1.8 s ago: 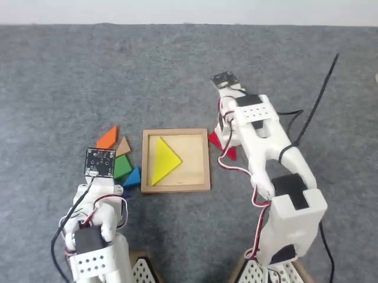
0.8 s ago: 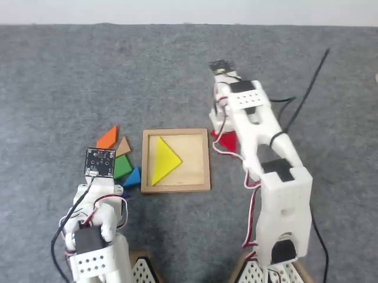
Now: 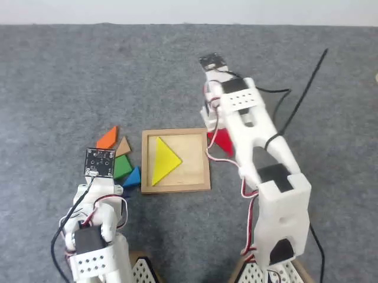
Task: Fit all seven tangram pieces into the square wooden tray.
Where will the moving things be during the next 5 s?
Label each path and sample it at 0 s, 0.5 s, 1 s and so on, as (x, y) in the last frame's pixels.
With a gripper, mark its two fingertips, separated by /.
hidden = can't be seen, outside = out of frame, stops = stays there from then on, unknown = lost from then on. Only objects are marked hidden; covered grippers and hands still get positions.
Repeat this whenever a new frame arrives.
large red triangle: (224, 134) (229, 132) (237, 134) (241, 134) (241, 134) (240, 135) (241, 137) (243, 137) (244, 136) stops
right gripper: (216, 126)/(229, 122) (209, 127)/(221, 123) (219, 129)/(230, 125) (228, 125)/(240, 124) (231, 113)/(248, 120) (227, 116)/(248, 123) (227, 129)/(249, 135) (229, 134)/(251, 141) (231, 133)/(252, 141) (233, 126)/(252, 137) (233, 123)/(252, 136)

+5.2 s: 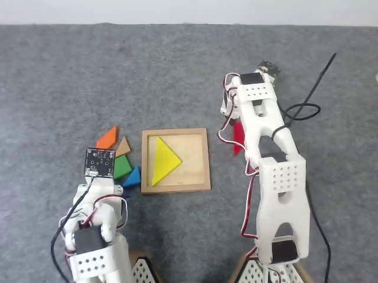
large red triangle: (245, 134) (243, 135) (245, 143) (247, 152) (248, 157) (248, 157) (246, 155) (243, 152) (241, 148) (242, 146) (243, 145)
right gripper: (233, 123)/(252, 137) (233, 125)/(250, 139) (225, 125)/(241, 128) (218, 125)/(231, 117) (219, 131)/(234, 121) (231, 148)/(255, 148) (232, 151)/(256, 154) (232, 152)/(253, 151) (233, 152)/(249, 142) (238, 153)/(250, 138) (237, 153)/(248, 136)

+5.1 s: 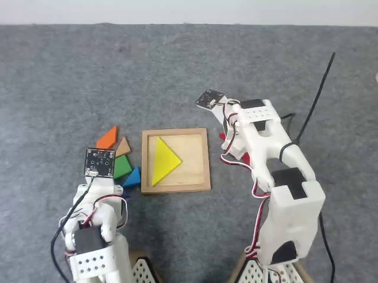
right gripper: (237, 153)/(247, 136) (236, 154)/(247, 135) (236, 154)/(247, 135) (236, 154)/(248, 135) (237, 152)/(248, 133) (237, 150)/(246, 132) (237, 148)/(248, 131) (238, 146)/(249, 129) (239, 150)/(248, 131) (238, 148)/(249, 130) (238, 145)/(250, 129)

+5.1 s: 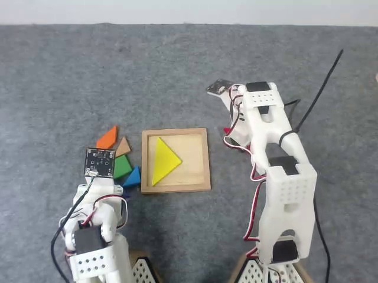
right gripper: (238, 144)/(250, 129) (232, 143)/(244, 126) (224, 136)/(236, 119) (235, 142)/(239, 122) (240, 144)/(244, 123) (238, 144)/(242, 123) (236, 148)/(240, 126) (237, 150)/(240, 128) stops

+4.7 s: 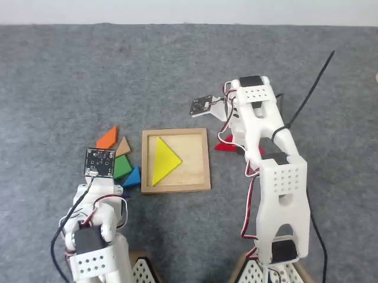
large red triangle: (240, 143) (241, 141) (239, 140) (236, 136) (220, 131) (202, 136) (189, 130) (179, 138) (179, 146) stops
right gripper: (240, 152)/(242, 129) (238, 149)/(240, 127) (235, 147)/(239, 126) (231, 143)/(236, 123) (213, 138)/(222, 120) (191, 135)/(211, 131) (183, 122)/(202, 133) (173, 131)/(193, 142) (172, 138)/(192, 150) (192, 106)/(213, 117) (213, 93)/(234, 102)

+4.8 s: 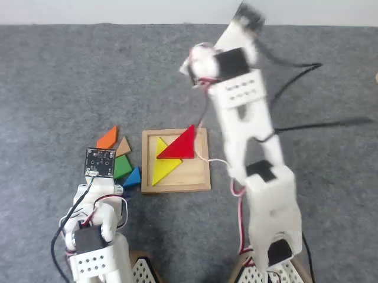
large red triangle: (181, 147) (181, 147) (181, 147) (181, 147) (181, 147) (182, 147) (183, 148) (184, 148) (184, 147) (184, 143) (186, 140)
left gripper: (104, 197)/(99, 197) (104, 193)/(99, 192) (103, 189)/(99, 188) (105, 175)/(101, 173) (126, 150)/(121, 148) (155, 141)/(151, 139) (162, 146)/(158, 144) (167, 158)/(163, 156) (167, 163)/(163, 161) (164, 151)/(160, 149) (165, 142)/(161, 140)
right gripper: (205, 81)/(227, 91) (226, 111)/(244, 117) (248, 141)/(261, 143) (260, 159)/(272, 158) stops

